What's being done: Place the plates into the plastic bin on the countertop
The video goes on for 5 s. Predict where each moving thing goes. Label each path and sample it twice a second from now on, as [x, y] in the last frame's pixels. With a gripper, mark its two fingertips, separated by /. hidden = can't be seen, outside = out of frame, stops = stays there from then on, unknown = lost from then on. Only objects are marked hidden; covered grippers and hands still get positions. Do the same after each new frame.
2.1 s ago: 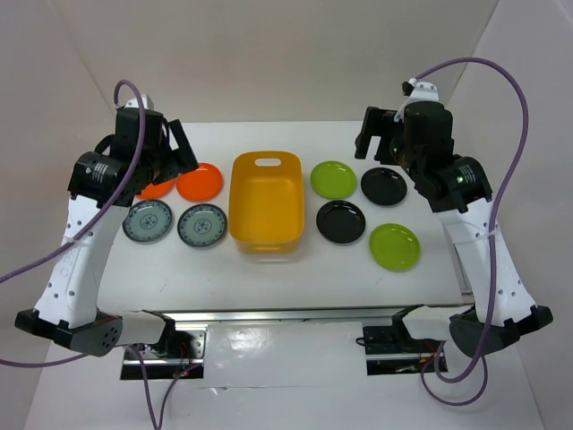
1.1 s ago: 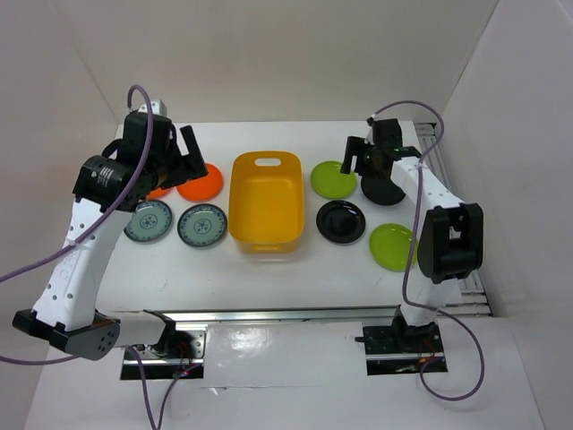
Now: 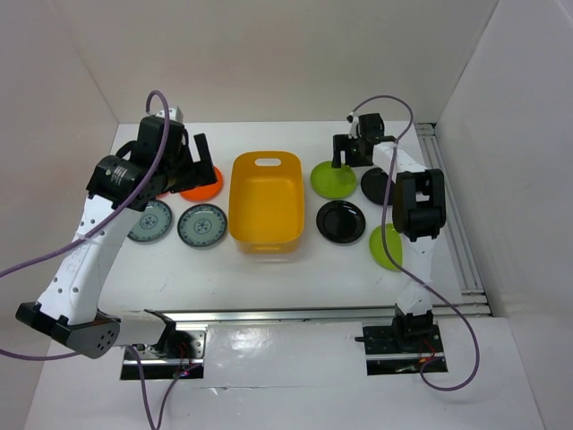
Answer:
green plate: [333, 180] [333, 180] [327, 172] [338, 158] [325, 143] [269, 166] [264, 201] [262, 211] stops
robot's left gripper: [180, 181]/[214, 174] [180, 182]/[215, 174] [177, 181]/[212, 173] [172, 181]/[207, 172] [162, 183]/[196, 171] [138, 168]/[165, 149] [117, 188]/[139, 166] [113, 191]/[134, 169] [119, 207]/[134, 185] [124, 200]/[138, 180] [134, 197]/[145, 184]
robot's right gripper: [333, 166]/[354, 165] [336, 171]/[351, 170] [348, 170]/[348, 170] [361, 160]/[361, 160] [361, 118]/[361, 118] [291, 159]/[291, 159] [280, 184]/[280, 184] [259, 178]/[285, 169] [238, 161]/[264, 145] [248, 174]/[272, 154] [249, 177]/[274, 156]

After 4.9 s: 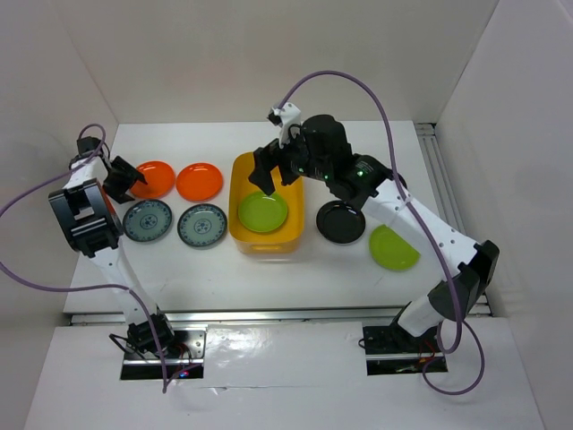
orange plate: [151, 180] [162, 173] [173, 148] [241, 146] [261, 191] [265, 202] [260, 204] [262, 211] stops
robot's left gripper: [133, 199]/[145, 183] [144, 186]/[144, 186] [149, 151]/[149, 151] [219, 149]/[219, 149] [244, 184]/[244, 184] [246, 194]/[246, 194] [236, 192]/[252, 191] [248, 158]/[278, 157] [202, 160]/[231, 151] [209, 167]/[233, 157] [206, 166]/[230, 155]
robot's right gripper: [249, 178]/[274, 157] [252, 175]/[276, 155] [257, 172]/[283, 153] [286, 147]/[317, 133] [297, 143]/[328, 130] [300, 148]/[332, 134] [299, 149]/[330, 135] [333, 152]/[365, 149] [400, 187]/[423, 203] [394, 194]/[412, 207] [399, 190]/[399, 190]

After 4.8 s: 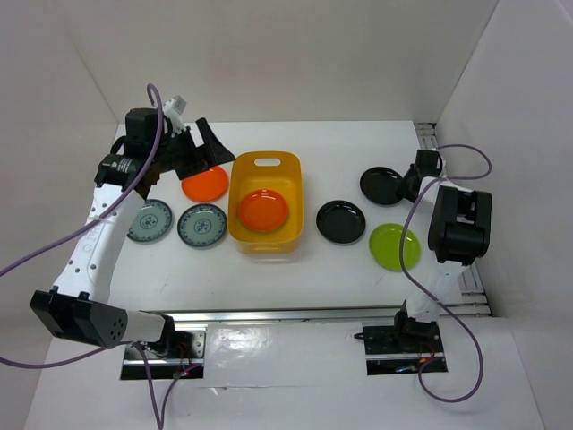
black plate: [382, 185] [367, 170] [322, 136] [273, 176] [271, 200] [261, 209] stops
orange plate: [205, 183] [205, 183] [205, 183] [205, 183] [205, 183] [205, 183] [206, 182] [209, 178] [186, 153] [229, 157] [249, 181]
robot's left gripper: [209, 167]/[233, 156] [193, 168]/[217, 154] [171, 188]/[194, 170] [167, 173]/[189, 157] [172, 182]/[193, 167] [175, 188]/[193, 174] [184, 194]/[197, 185] [190, 187]/[190, 187] [168, 168]/[168, 168] [212, 149]/[212, 149] [232, 180]/[232, 180]
robot's right gripper: [398, 192]/[404, 196] [395, 178]/[395, 178] [356, 126]/[356, 126] [289, 165]/[289, 165] [285, 186]/[287, 185] [261, 182]/[287, 172] [253, 168]/[280, 156] [259, 157]/[288, 146] [275, 146]/[306, 137] [300, 133]/[331, 127] [304, 141]/[336, 134]

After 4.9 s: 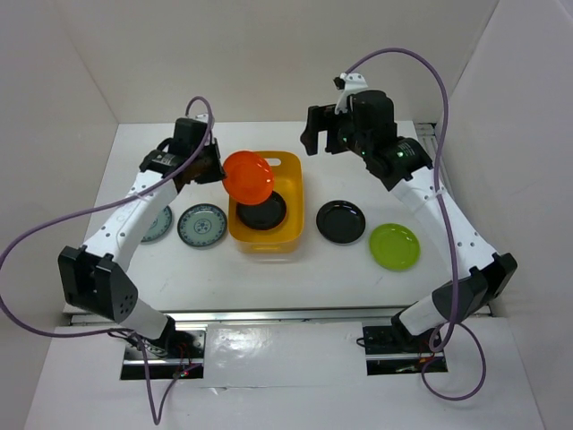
orange plate: [248, 177] [253, 192] [258, 204] stops
black plate: [340, 221] [340, 221] [340, 221] [340, 221] [340, 221] [340, 221] [342, 204] [329, 168] [293, 173] [264, 200] [260, 207]
robot's left gripper: [225, 175]/[225, 175] [235, 191]/[235, 191] [229, 192]/[252, 190] [240, 143]/[270, 140] [189, 152]/[218, 142] [184, 168]/[212, 157] [174, 169]/[201, 156] [152, 184]/[176, 164] [128, 209]/[149, 185] [120, 237]/[139, 212] [124, 244]/[140, 218]
robot's right gripper: [303, 137]/[334, 130] [311, 144]/[342, 137] [310, 145]/[340, 138] [337, 174]/[365, 172] [349, 202]/[373, 201] [350, 213]/[366, 213] [356, 211]/[357, 212] [375, 159]/[376, 160] [297, 163]/[298, 163] [278, 189]/[279, 189] [251, 182]/[278, 169]

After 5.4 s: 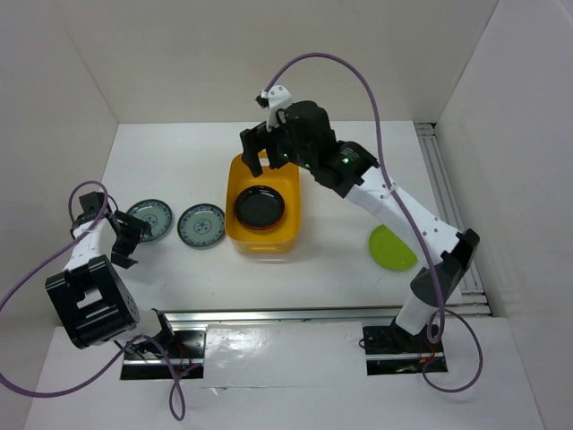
blue patterned plate: [147, 220] [147, 220] [148, 219] [154, 209] [156, 167] [196, 148] [250, 182] [255, 198] [257, 201] [260, 204] [261, 205]
robot's left gripper: [136, 260]/[149, 235] [138, 254]/[149, 233] [138, 242]/[143, 230] [140, 230]/[142, 226] [132, 166]/[133, 164] [199, 153]/[200, 152] [235, 186]/[236, 185] [232, 195]/[237, 194] [218, 157]/[247, 148] [170, 239]/[188, 217] [180, 243]/[192, 226]
robot's right gripper: [243, 157]/[272, 139] [247, 157]/[275, 137] [251, 153]/[280, 134] [264, 142]/[295, 123] [275, 137]/[307, 121] [314, 124]/[349, 116] [330, 128]/[365, 124] [328, 130]/[362, 126] [325, 131]/[358, 127] [320, 136]/[352, 131] [319, 137]/[350, 131]

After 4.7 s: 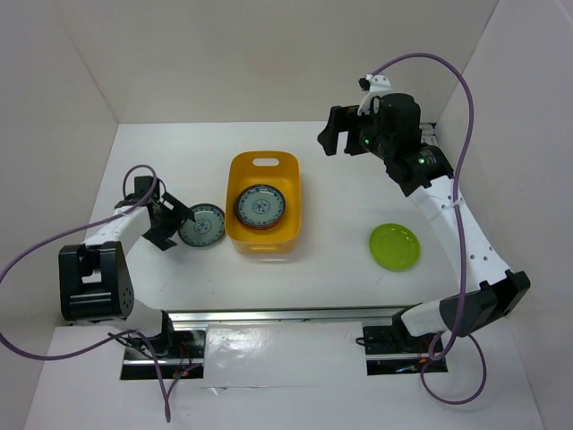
blue patterned plate: [202, 225] [202, 225] [202, 211] [203, 172] [252, 175] [265, 200] [264, 205] stops
green plate: [394, 246] [394, 246] [394, 246] [394, 246] [394, 246] [394, 246] [394, 246] [394, 246] [394, 246] [394, 246] [391, 230]
robot's left gripper: [176, 243]/[192, 221] [180, 241]/[189, 227] [182, 226]/[184, 223] [171, 154]/[172, 153] [231, 180]/[232, 179] [231, 188]/[244, 185] [232, 158]/[262, 153] [218, 186]/[247, 179] [219, 192]/[247, 186] [216, 192]/[244, 186] [215, 195]/[243, 189]
robot's right gripper: [320, 136]/[351, 131] [319, 137]/[350, 131] [320, 134]/[351, 129] [324, 130]/[356, 126] [327, 127]/[359, 123] [327, 126]/[360, 122] [381, 192]/[408, 209] [397, 249]/[415, 276] [398, 248]/[414, 273] [403, 257]/[413, 272] [404, 247]/[406, 251]

